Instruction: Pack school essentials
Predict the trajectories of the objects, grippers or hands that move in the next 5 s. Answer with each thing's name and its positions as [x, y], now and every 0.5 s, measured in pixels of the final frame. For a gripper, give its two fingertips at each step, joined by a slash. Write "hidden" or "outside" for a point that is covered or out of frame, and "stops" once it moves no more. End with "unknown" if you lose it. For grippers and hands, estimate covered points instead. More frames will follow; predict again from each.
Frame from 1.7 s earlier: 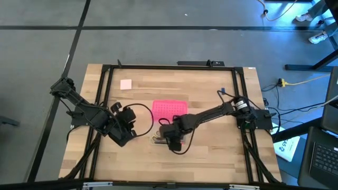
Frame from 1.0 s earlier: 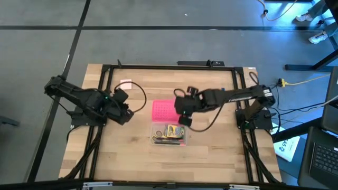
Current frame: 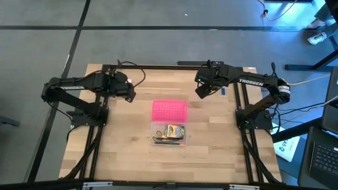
robot's left gripper: [122, 87]/[126, 89] [124, 82]/[128, 84] [133, 84]/[136, 86] [141, 82]/[143, 85] [148, 81]/[149, 84] stops
robot's right gripper: [207, 89]/[211, 86] [210, 84]/[215, 81] [212, 86]/[216, 83] [215, 82]/[220, 80] [215, 82]/[220, 80] [214, 83]/[218, 81] [213, 83]/[218, 81] [213, 83]/[220, 83] [213, 90]/[223, 88] [215, 95]/[225, 95] [218, 94]/[228, 94]

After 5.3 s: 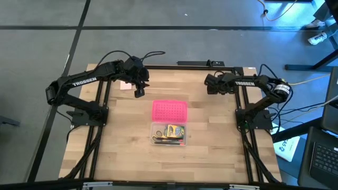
robot's right gripper: [218, 91]/[228, 91] [217, 90]/[227, 90] [218, 91]/[227, 91] [217, 93]/[226, 92] [217, 94]/[226, 93] [216, 93]/[225, 93] [217, 93]/[224, 93] [219, 93]/[223, 92] [220, 93]/[222, 92] [218, 93]/[220, 92] [207, 92]/[209, 91]

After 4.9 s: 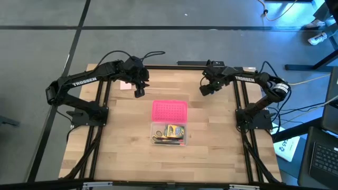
small blue eraser: hidden [189, 99] [183, 109] [178, 121] [177, 133] [177, 137] [177, 138] [176, 141] stops
robot's left gripper: [149, 82]/[149, 85] [147, 84]/[148, 88] [151, 98]/[150, 102] [154, 109]/[152, 114] [152, 120]/[150, 125] [150, 126]/[147, 131] [151, 126]/[148, 131] [151, 126]/[148, 131] [151, 126]/[148, 131] [149, 117]/[149, 121] [139, 97]/[142, 99]
robot's right gripper: [210, 91]/[212, 90] [193, 99]/[195, 97] [182, 113]/[183, 111] [175, 122]/[175, 119] [176, 137]/[176, 134] [176, 140]/[176, 137] [177, 140]/[177, 138] [177, 140]/[177, 138] [177, 142]/[178, 137] [177, 140]/[177, 135] [180, 121]/[181, 116]

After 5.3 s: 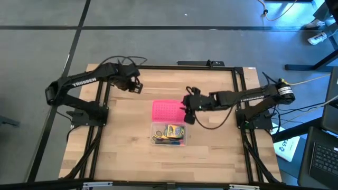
robot's left gripper: [130, 89]/[134, 90] [126, 85]/[130, 85] [125, 84]/[129, 84] [125, 84]/[129, 85] [126, 85]/[130, 85] [122, 85]/[132, 85] [120, 84]/[133, 84] [123, 86]/[135, 86] [119, 87]/[131, 86] stops
robot's right gripper: [180, 109]/[181, 104] [182, 93]/[183, 88] [183, 88]/[184, 83] stops

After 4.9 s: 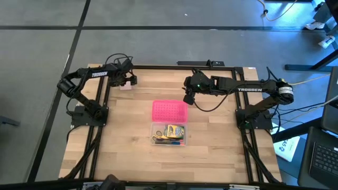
pale pink sticky note pad: [126, 84] [126, 84] [126, 84] [126, 84] [126, 84] [126, 84] [127, 84] [127, 85] [128, 86] [133, 91] [146, 104]
robot's left gripper: [120, 85]/[131, 84] [120, 85]/[132, 84] [120, 86]/[132, 85] [121, 87]/[132, 86] [120, 87]/[132, 85] [120, 87]/[132, 85] [121, 87]/[131, 85] [121, 86]/[131, 86] [124, 85]/[134, 87] [131, 89]/[140, 93] [141, 102]/[148, 109]

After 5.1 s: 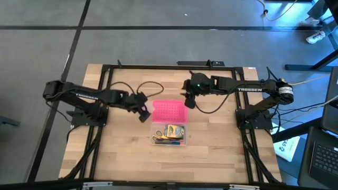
pale pink sticky note pad: [148, 107] [154, 121] [157, 128] [158, 129] [158, 129] [159, 130] stops
robot's left gripper: [144, 105]/[150, 113] [152, 117]/[155, 127] [158, 123]/[159, 135] [158, 124]/[159, 135] [158, 123]/[159, 134] [159, 125]/[160, 136] [159, 124]/[159, 137] [158, 118]/[160, 130] [147, 110]/[153, 118] [145, 121]/[152, 126] [148, 126]/[155, 130]
robot's right gripper: [181, 93]/[182, 89] [181, 109]/[180, 104] stops

